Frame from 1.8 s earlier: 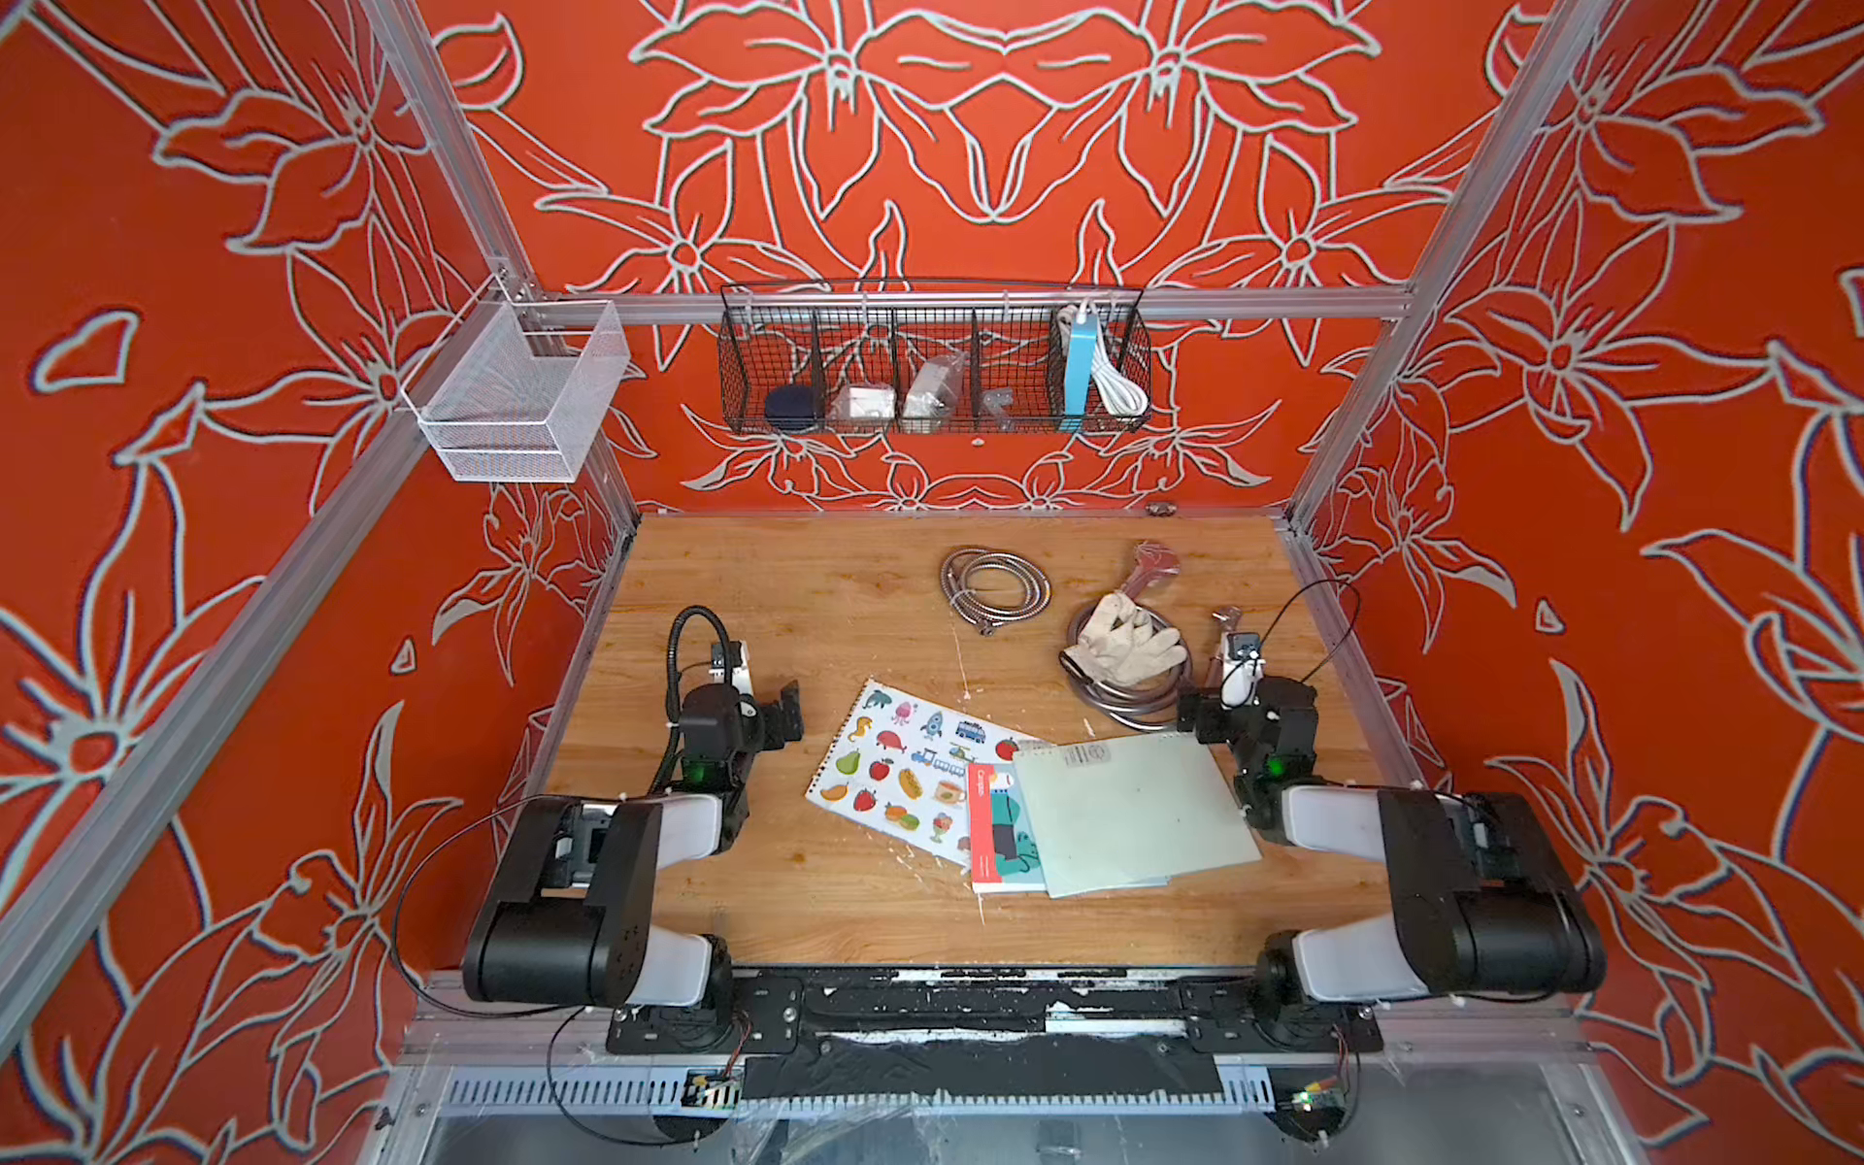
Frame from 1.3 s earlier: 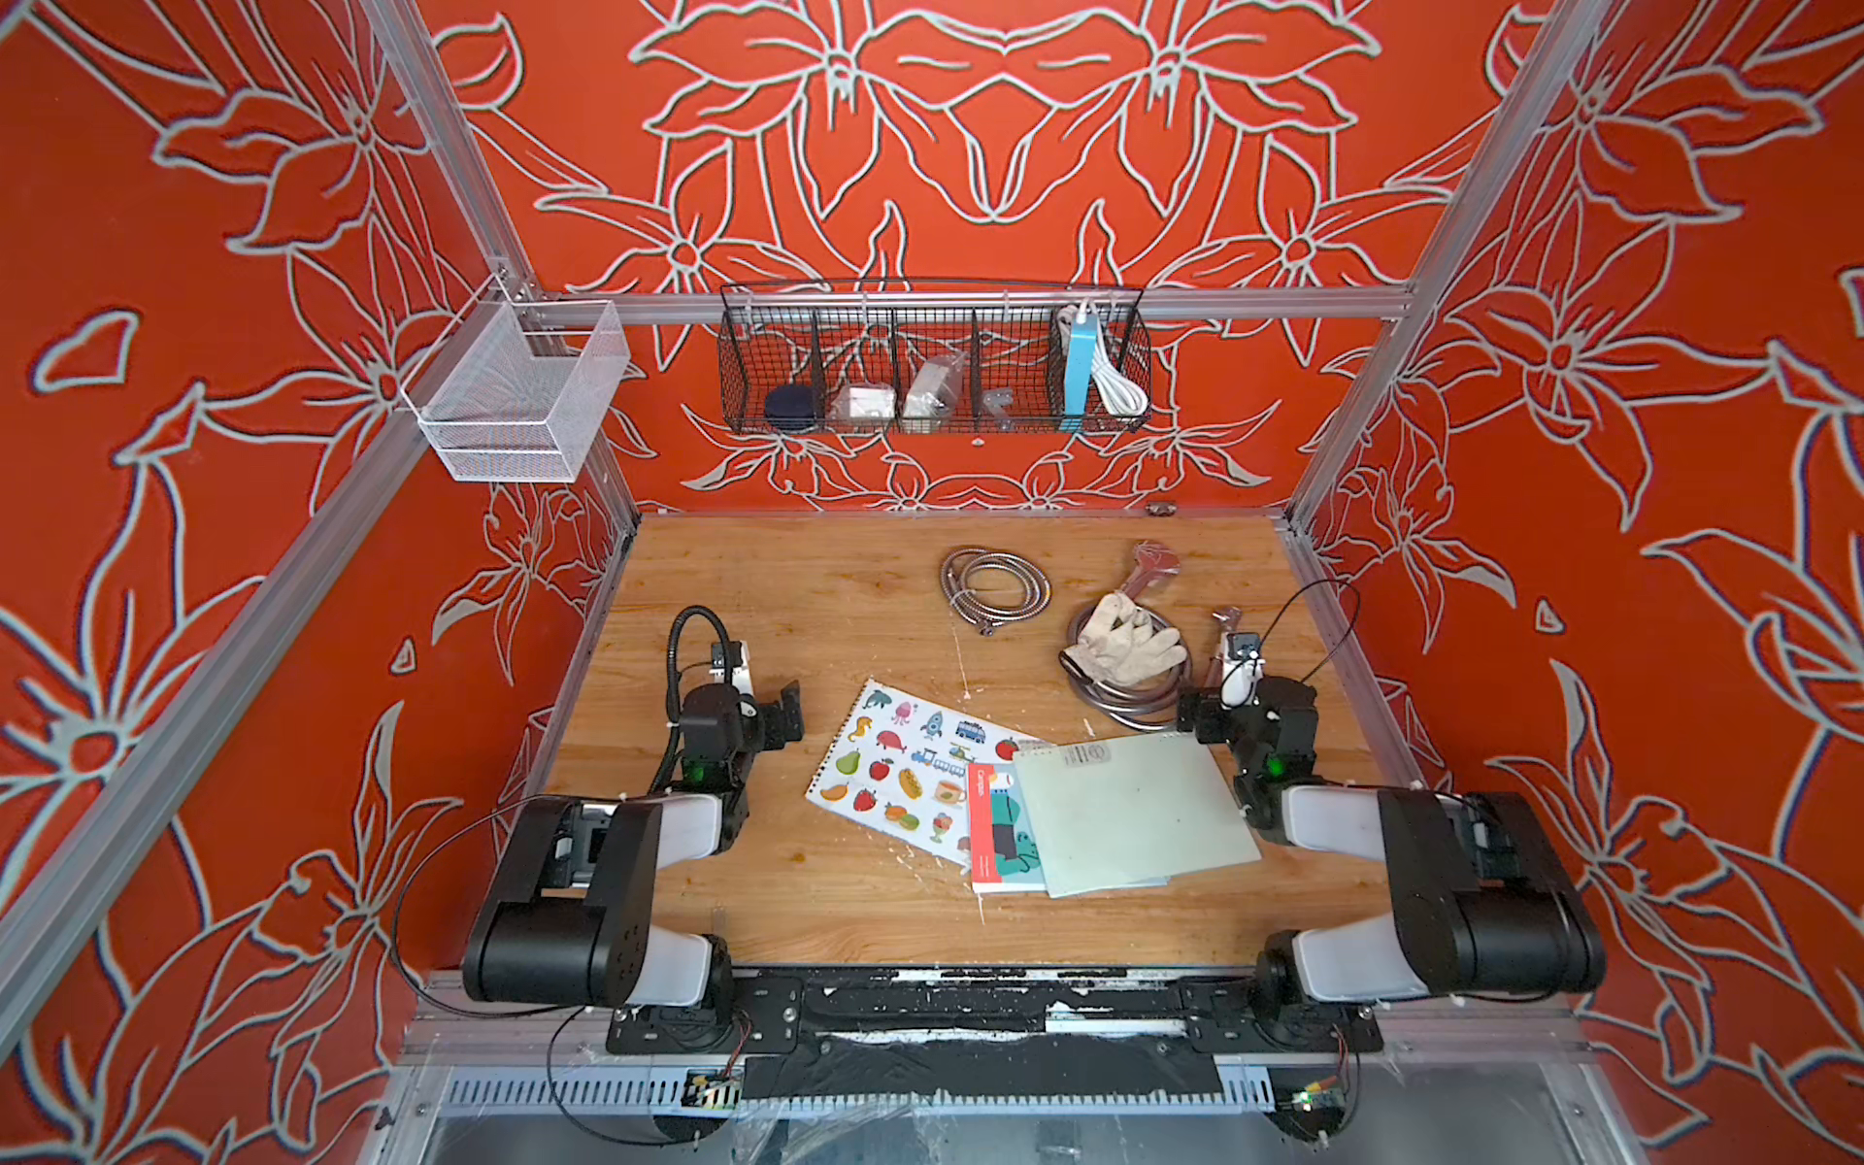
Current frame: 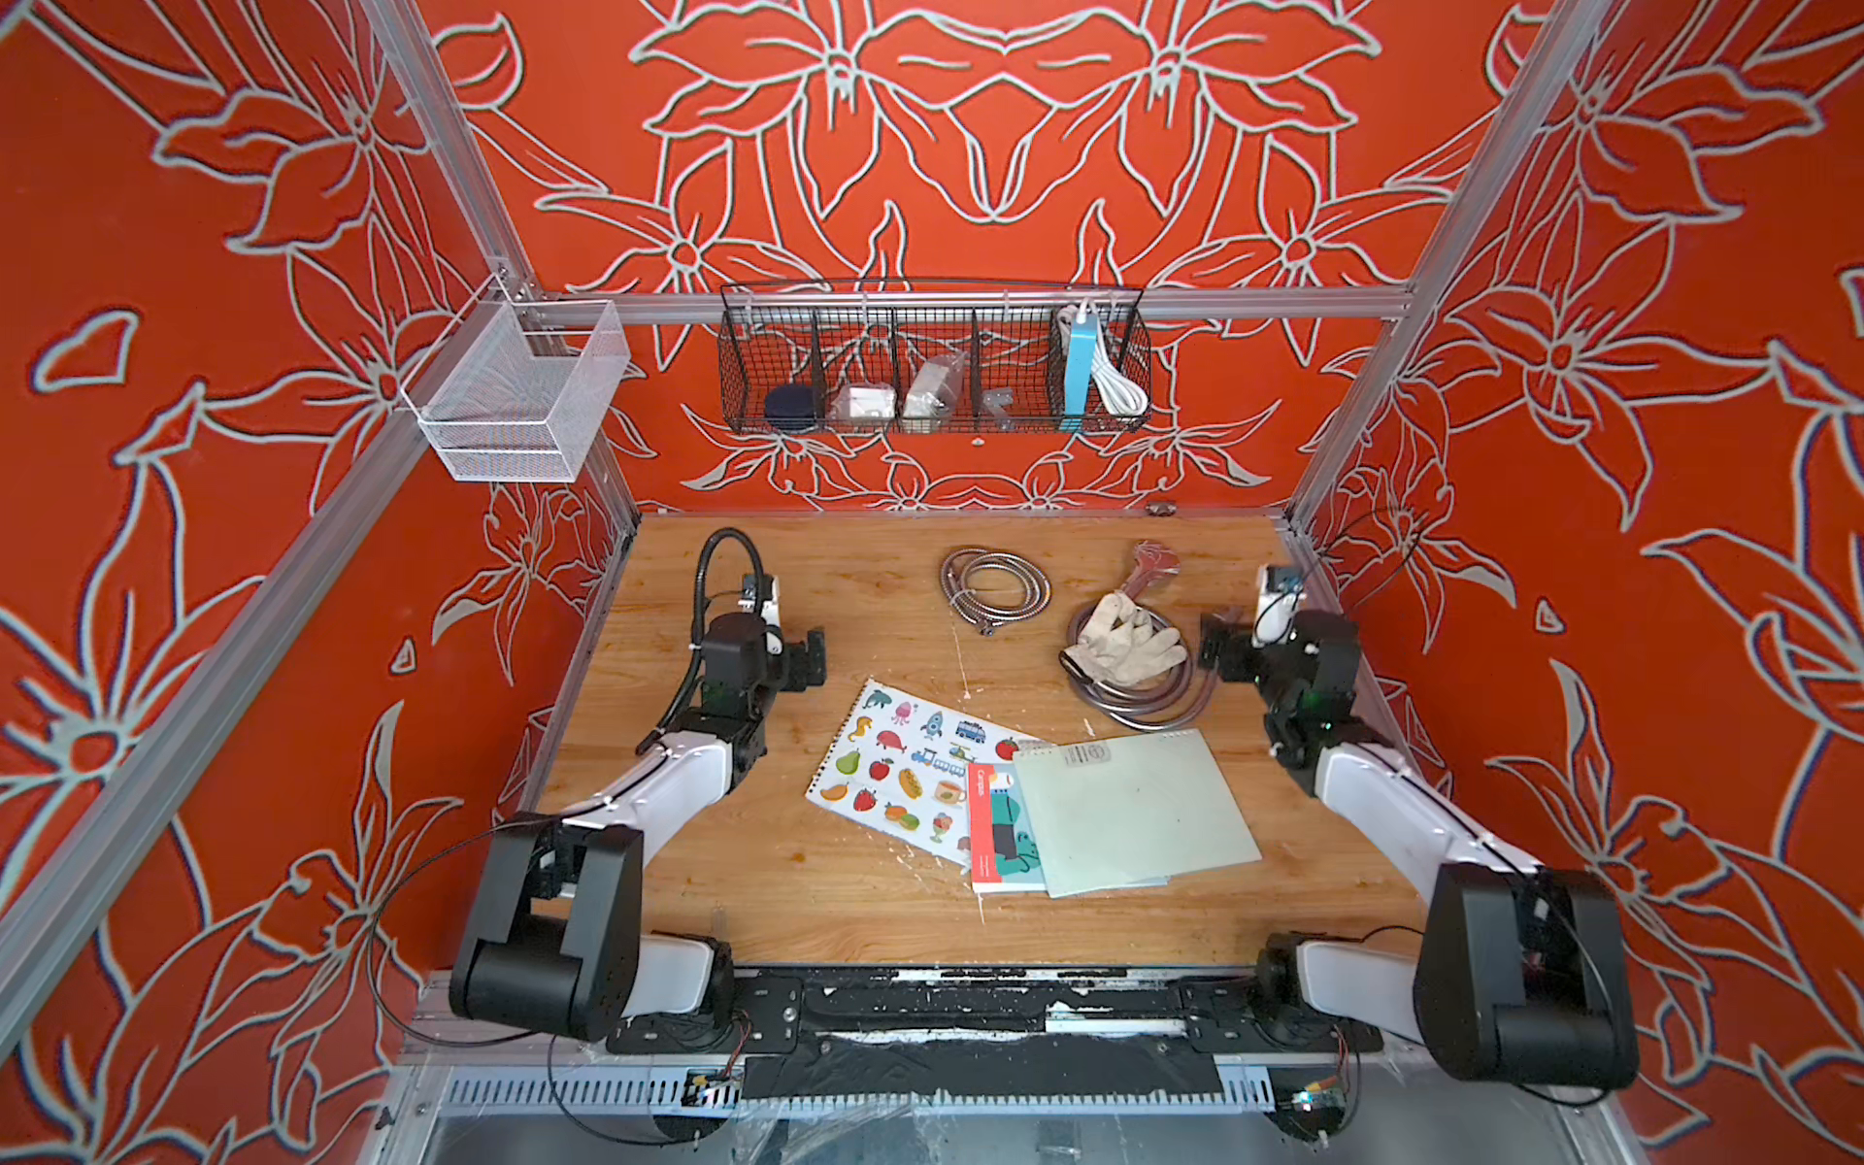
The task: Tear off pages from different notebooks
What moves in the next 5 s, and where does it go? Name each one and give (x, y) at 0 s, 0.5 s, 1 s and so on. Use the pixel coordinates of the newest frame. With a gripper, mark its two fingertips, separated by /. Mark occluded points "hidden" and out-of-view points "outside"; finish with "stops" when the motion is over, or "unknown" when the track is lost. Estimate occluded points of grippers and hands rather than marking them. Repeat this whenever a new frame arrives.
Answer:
pale green notebook: (1133, 810) (1133, 810) (1133, 810) (1133, 810) (1129, 806) (1103, 786) (1076, 771) (1066, 767) (1061, 766) (1033, 765) (987, 757)
left gripper: (818, 632)/(821, 676) (933, 705)/(922, 745) (1029, 767)/(1006, 804) (1040, 778)/(1016, 813) (1036, 774)/(1013, 809) (1030, 765)/(1007, 800) (1028, 734)/(1007, 769) (1030, 715)/(1012, 747) (1018, 721)/(1005, 751) (985, 743)/(973, 775) (964, 766)/(952, 798)
right gripper: (1206, 620)/(1203, 664) (1212, 700)/(1201, 738) (1218, 770)/(1200, 804) (1217, 797)/(1197, 827) (1204, 783)/(1189, 802) (1174, 737)/(1164, 749) (1150, 734)/(1142, 746) (1134, 737)/(1126, 749) (1115, 725)/(1106, 736) (1073, 716)/(1064, 729) (1019, 705)/(1011, 719)

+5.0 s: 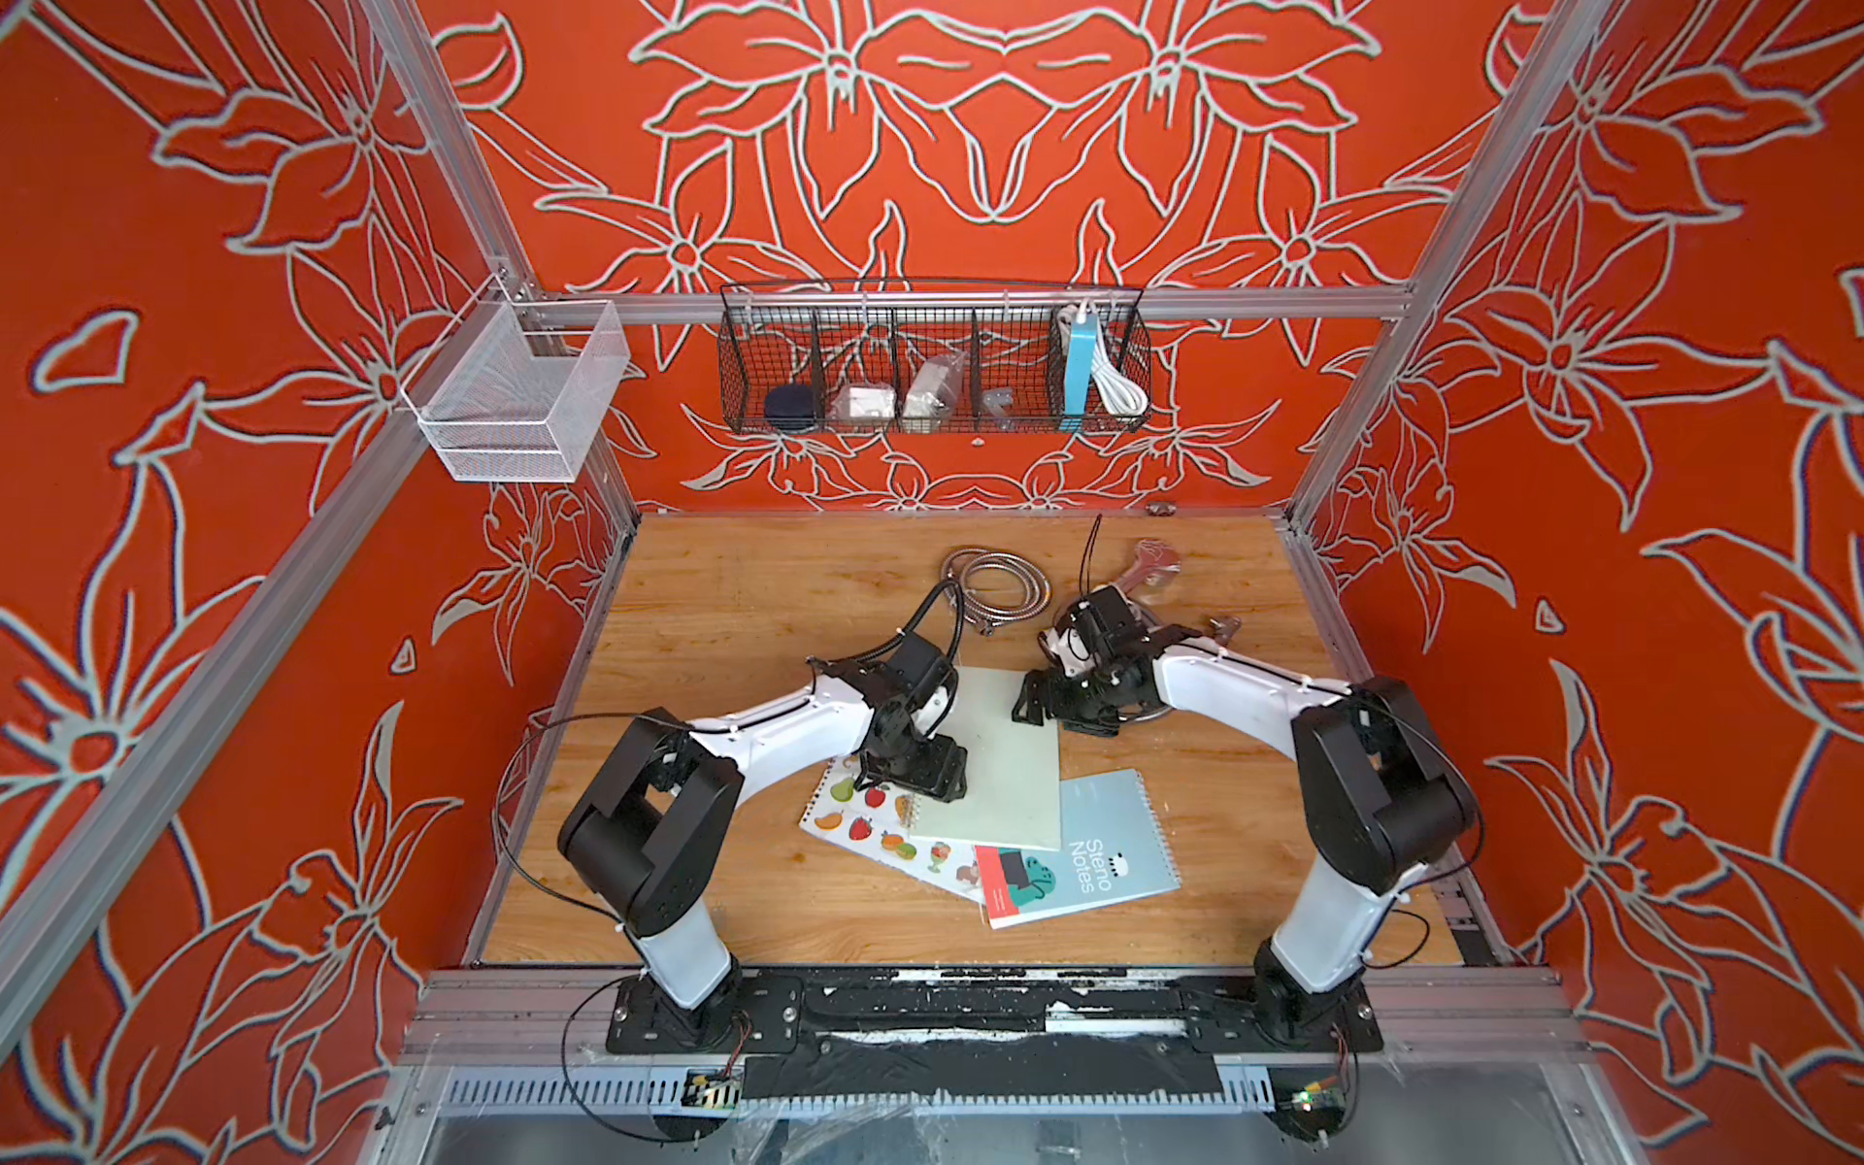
left gripper: (964, 766)/(952, 798) (947, 719)/(947, 754) (955, 730)/(955, 763) (960, 734)/(960, 766) (961, 734)/(961, 766) (963, 734)/(963, 766) (983, 736)/(968, 770) (1009, 775)/(984, 810) (1030, 789)/(1004, 825) stops
right gripper: (1019, 705)/(1011, 719) (1069, 749)/(1057, 781) (1046, 742)/(1032, 772) (1028, 735)/(1015, 757) (1019, 733)/(1009, 749) (1008, 723)/(1001, 733) (1011, 725)/(1005, 734) (1017, 709)/(1015, 721) (1026, 694)/(1025, 711) stops

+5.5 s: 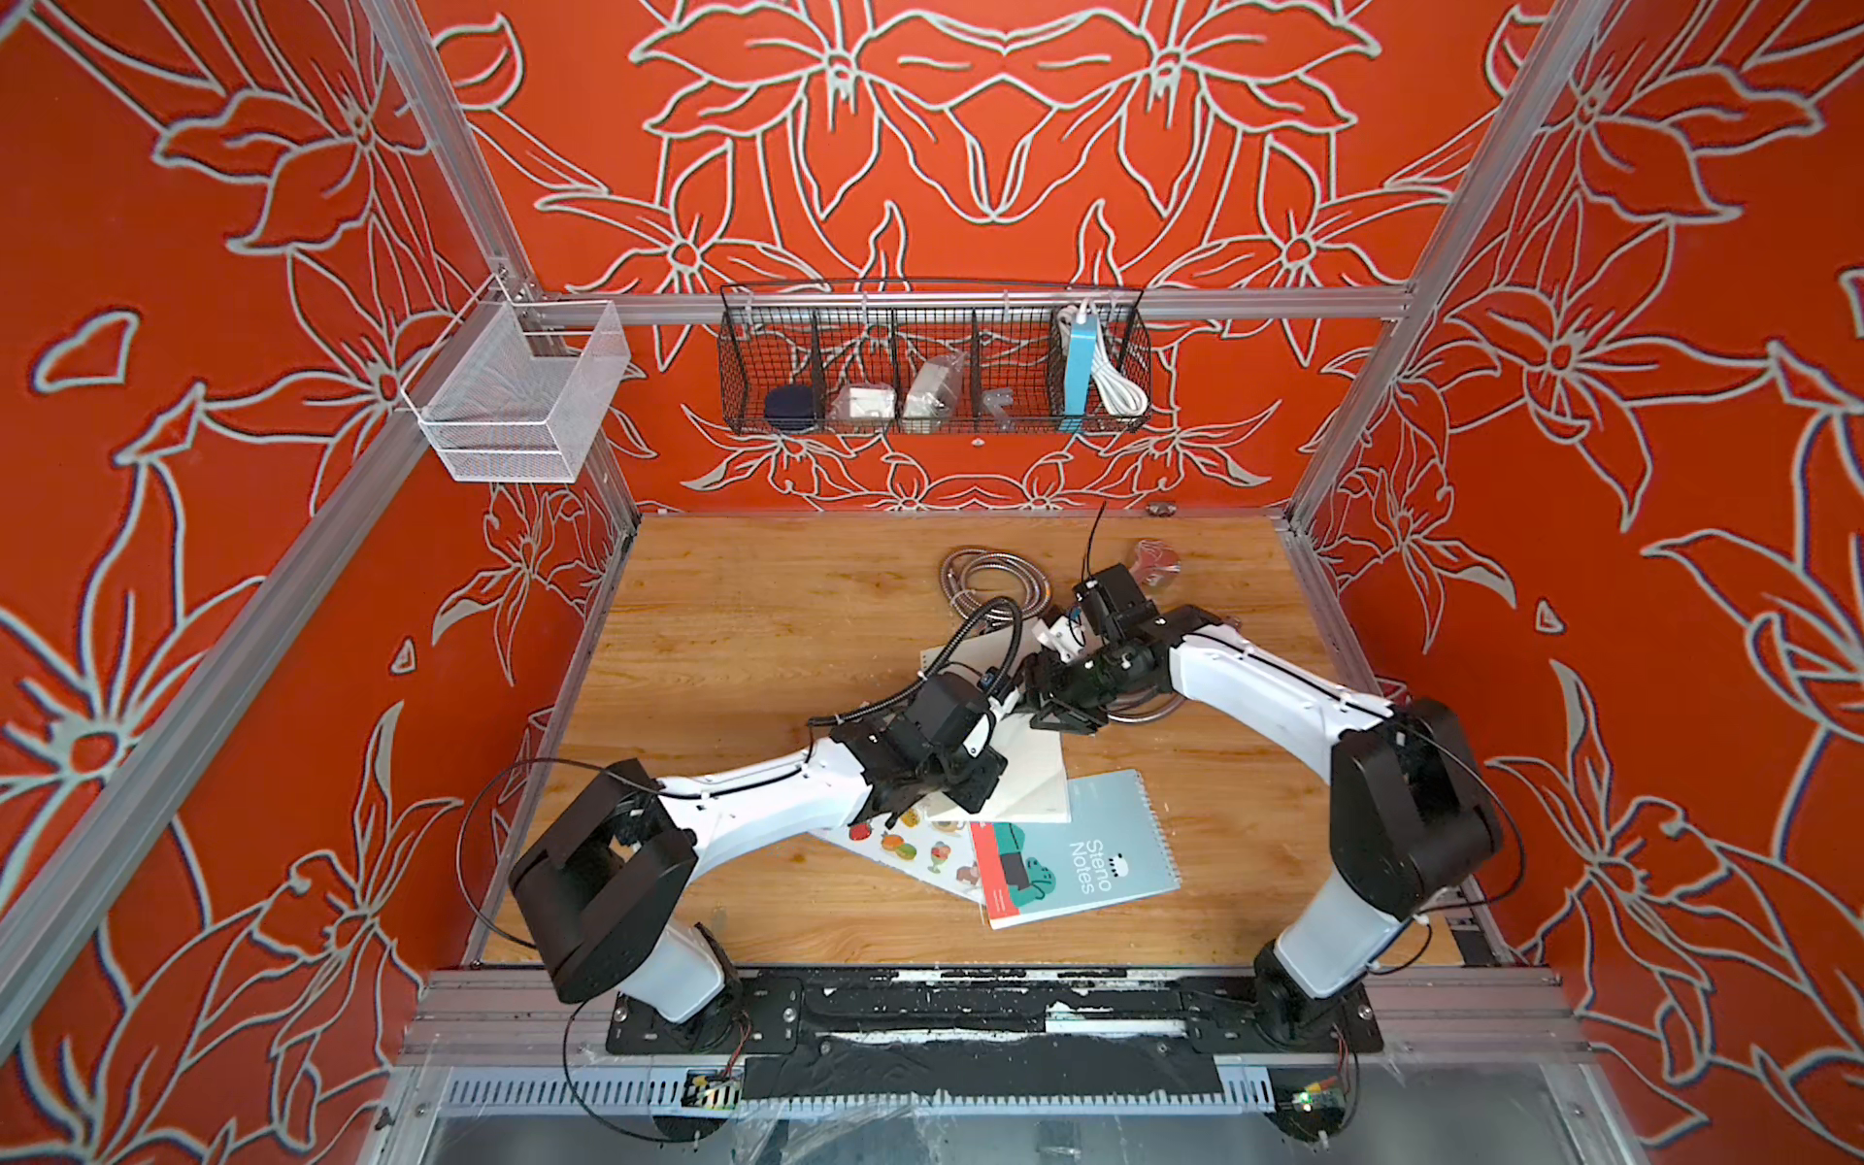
left gripper: (1002, 775)/(979, 810) (993, 779)/(968, 814) (993, 781)/(967, 815) (993, 783)/(965, 820) (994, 785)/(964, 821) (996, 786)/(964, 821) (1021, 770)/(986, 805) (1040, 771)/(1012, 802) (1030, 761)/(1007, 792) (1000, 752)/(980, 788) (965, 756)/(942, 796)
right gripper: (1031, 693)/(1031, 725) (1033, 693)/(1070, 720) (1041, 699)/(1072, 728) (1027, 710)/(1045, 730) (1021, 717)/(1030, 731) (1020, 722)/(1020, 731) (1025, 725)/(1025, 734) (1025, 725)/(1025, 734) (1023, 725)/(1023, 734) (1011, 727)/(1011, 736) (1003, 728)/(1003, 737)

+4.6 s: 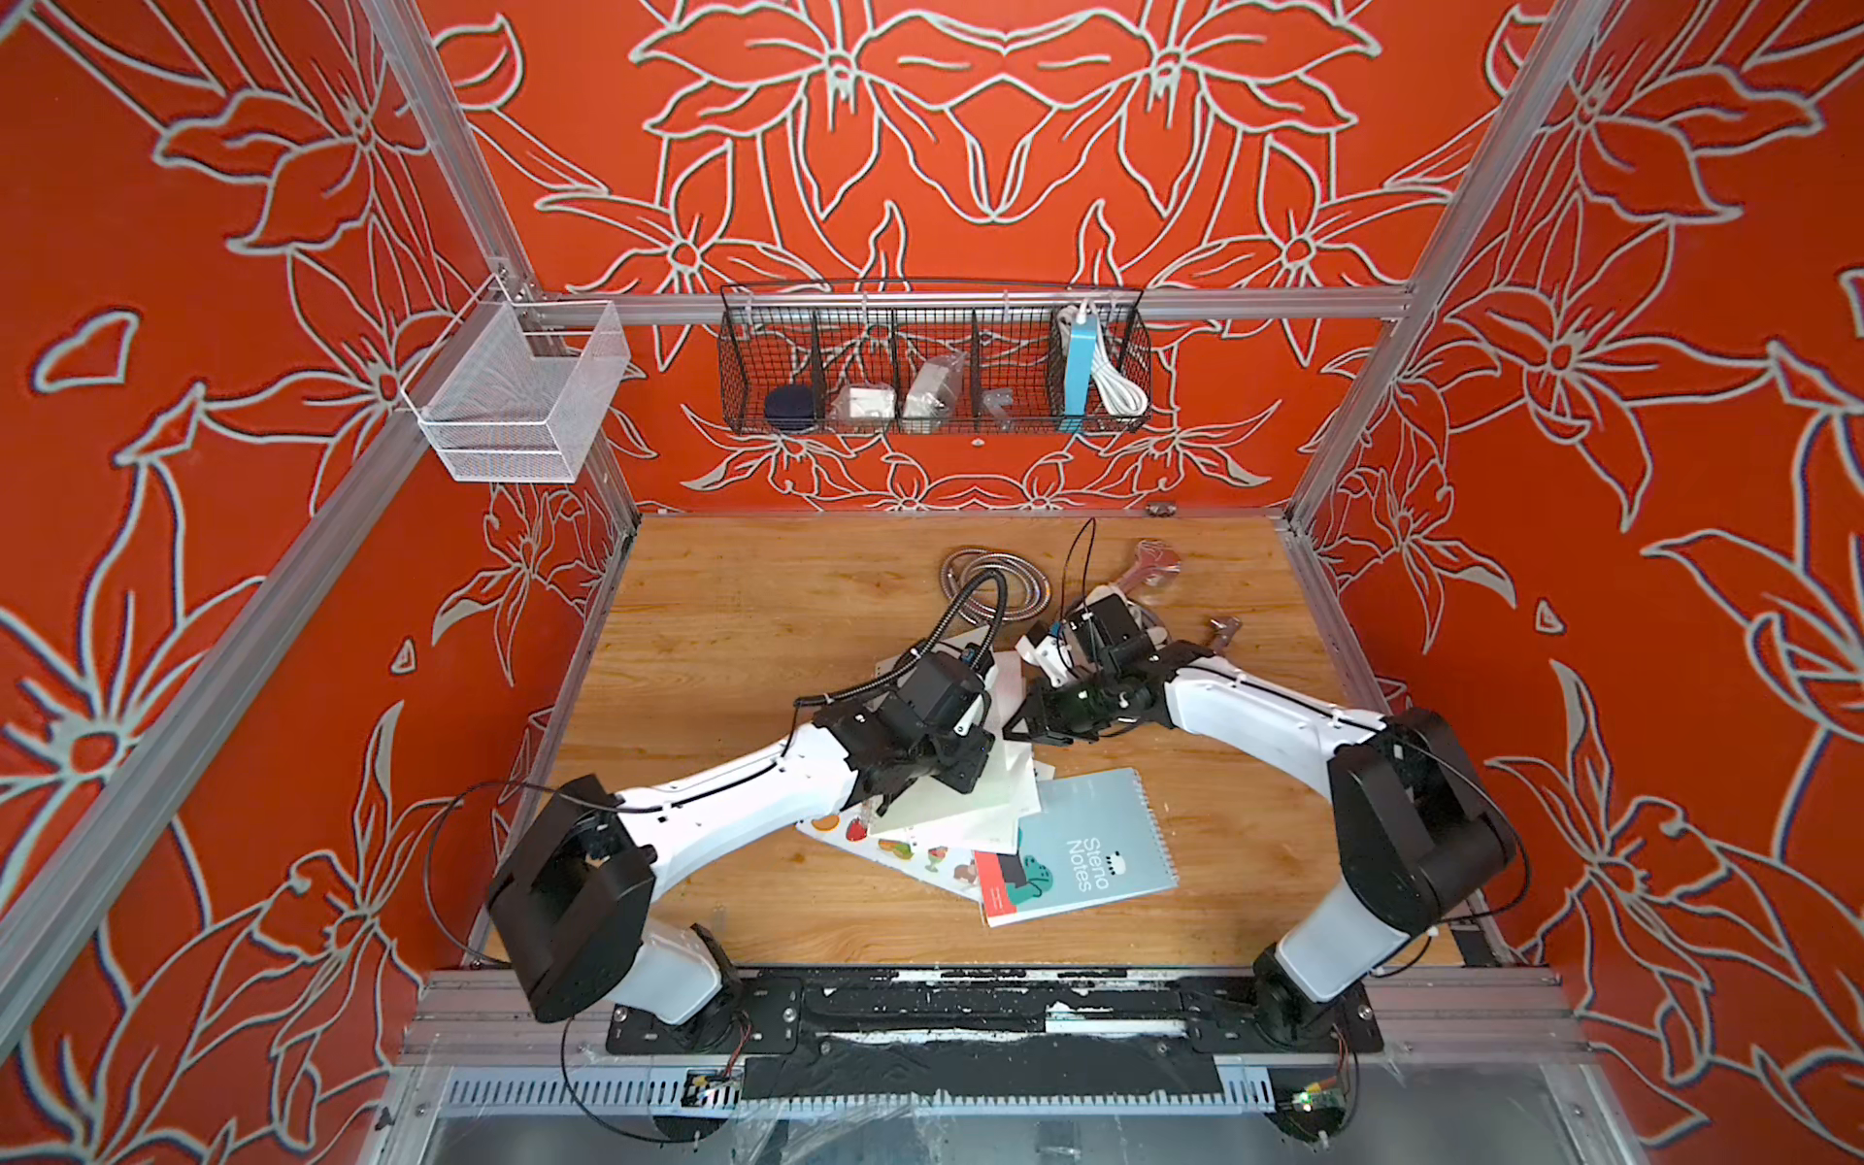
pale green notebook: (952, 746) (952, 743) (950, 740) (950, 738) (950, 735) (956, 738) (968, 737) (983, 729) (994, 723) (983, 712) (971, 708)
white paper page: (976, 740) (976, 740) (976, 740) (976, 740) (976, 740) (974, 744) (996, 731) (1126, 712) (1225, 725) (1249, 734) (1252, 734)
left gripper: (990, 751)/(970, 789) (955, 757)/(932, 798) (984, 821)/(955, 862) (986, 817)/(959, 856) (983, 808)/(955, 844) (950, 778)/(926, 814) (915, 750)/(897, 786) (931, 761)/(913, 796) (951, 772)/(931, 809) (971, 788)/(948, 828) (959, 719)/(950, 754)
right gripper: (1005, 728)/(1005, 737) (1002, 728)/(1002, 737) (1002, 731)/(1002, 740) (1000, 731)/(1000, 740) (996, 733)/(996, 741) (1001, 739)/(1001, 748) (1035, 731)/(1035, 740) (1160, 729)/(1160, 737) (1249, 744)/(1244, 756) (1269, 712)/(1247, 742) (1129, 700)/(1152, 740)

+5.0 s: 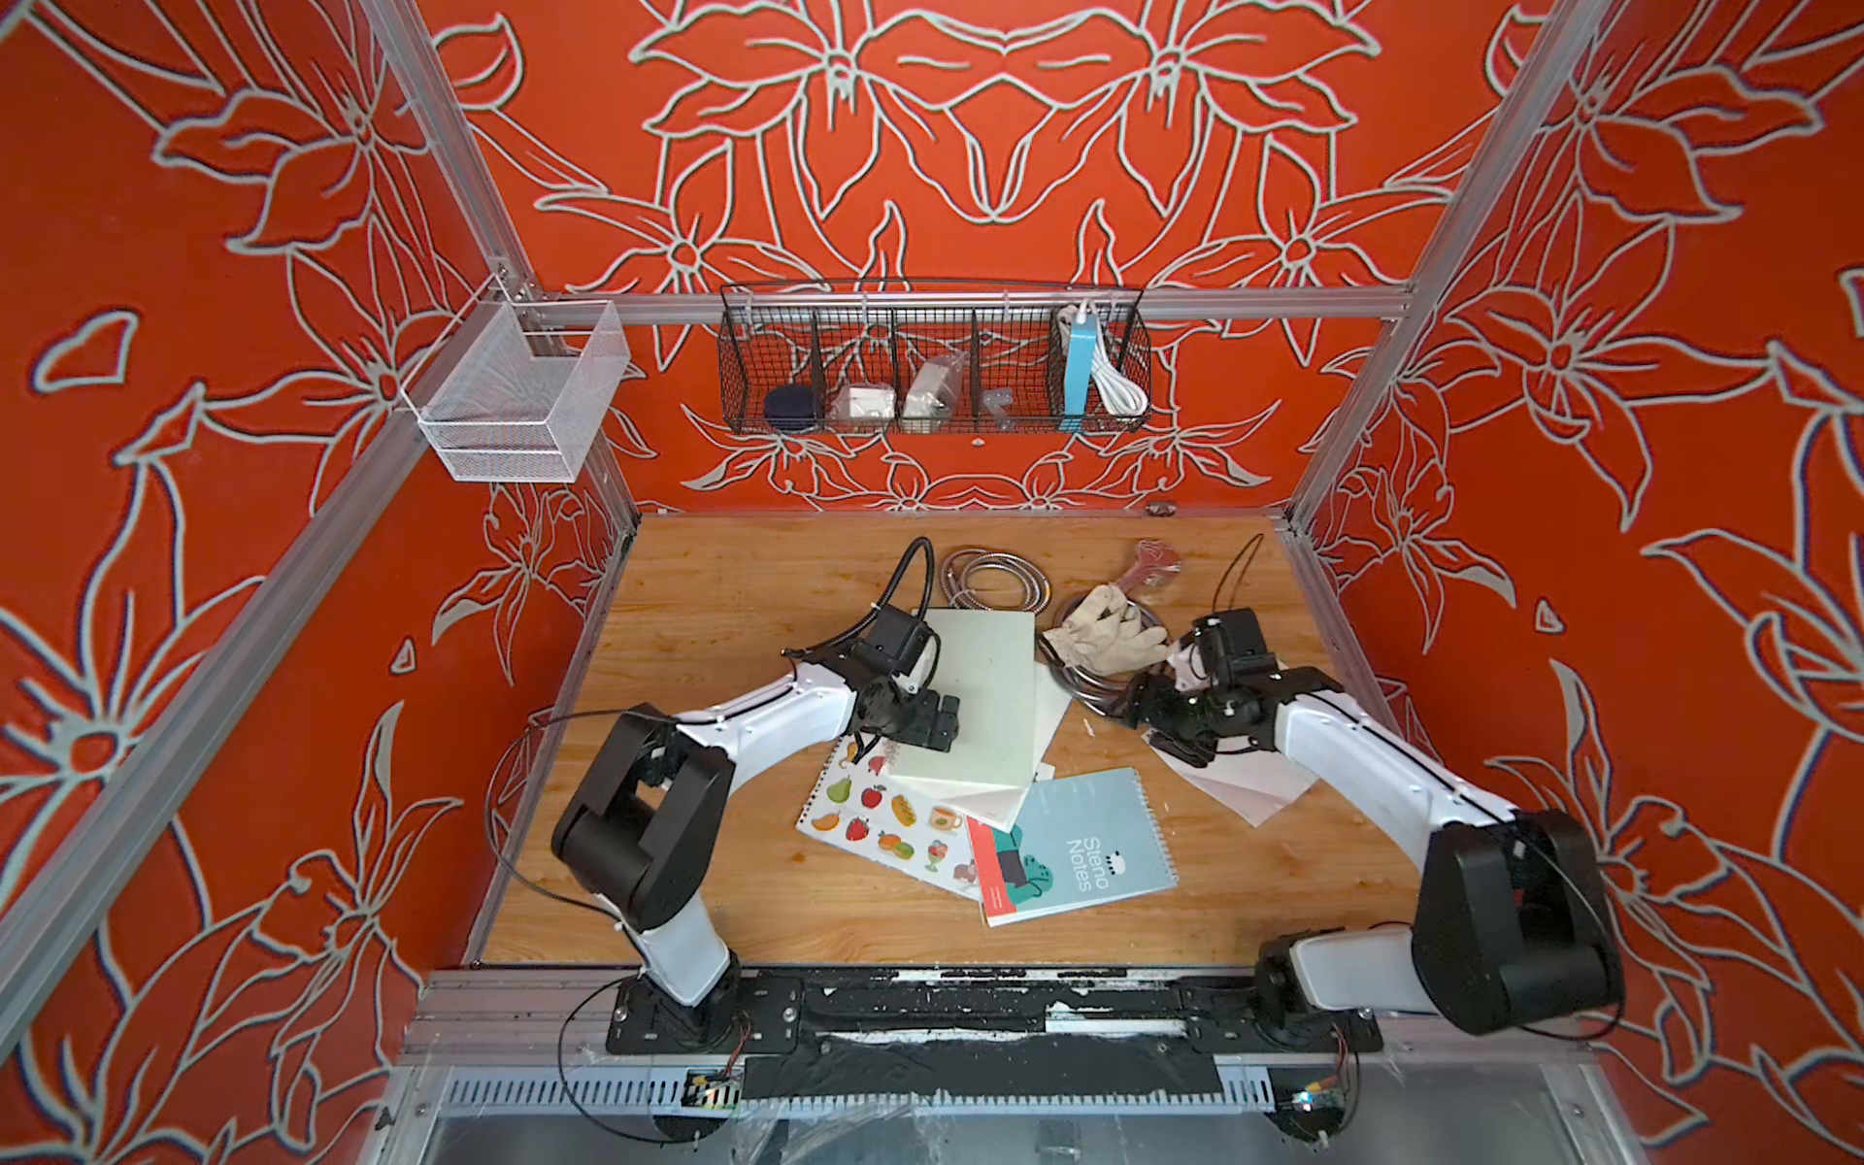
pale green notebook: (970, 708) (970, 708) (961, 708) (936, 713) (870, 585) (861, 626) stops
blue notebook with red stripe: (1069, 845) (1069, 845) (1069, 845) (1069, 845) (1069, 845) (1069, 845) (1069, 845) (1067, 842) (1050, 822) (1021, 780) (1015, 776)
left gripper: (958, 714)/(950, 749) (960, 716)/(952, 751) (952, 719)/(944, 751) (919, 696)/(914, 734) (866, 696)/(866, 737) (882, 707)/(881, 747) (987, 766)/(971, 801) (1023, 795)/(1008, 829) (1025, 809)/(1008, 841) (1017, 804)/(1003, 836) (988, 745)/(978, 777)
right gripper: (1118, 699)/(1145, 740) (1040, 712)/(1072, 740) (1002, 711)/(1011, 719) (970, 704)/(973, 713) (899, 582)/(901, 591) (927, 614)/(918, 640) (1052, 717)/(1040, 749) (1127, 848)/(1113, 885) (1085, 776)/(1075, 798) (1019, 682)/(1013, 709) (1063, 756)/(1055, 789)

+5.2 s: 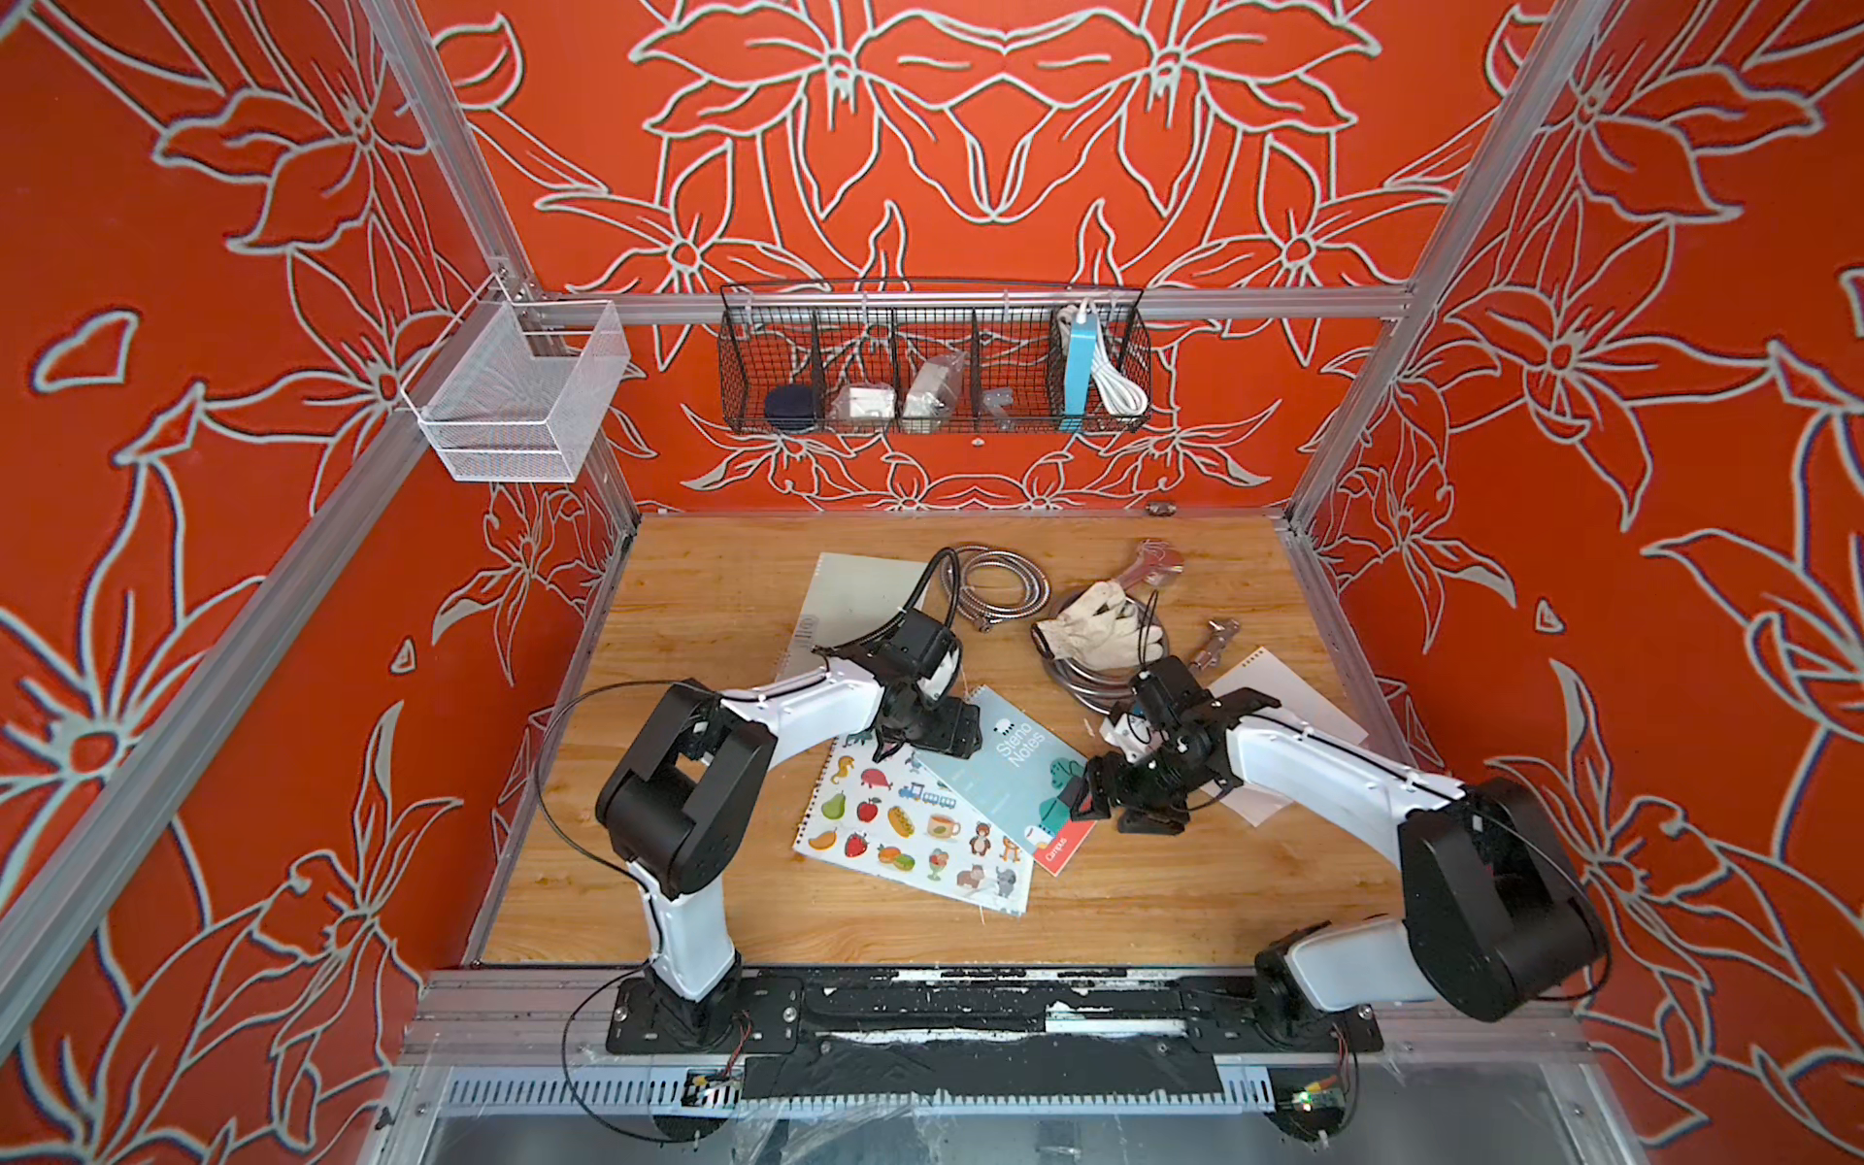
right gripper: (1078, 781)/(1069, 815) (1072, 769)/(1060, 801) (1072, 740)/(1060, 769) (1069, 745)/(1060, 777) (1068, 746)/(1059, 777) (1066, 746)/(1057, 775) (1061, 746)/(1053, 775) (1067, 760)/(1058, 791) (1069, 768)/(1060, 800) (1065, 763)/(1054, 795) (1063, 751)/(1054, 783)

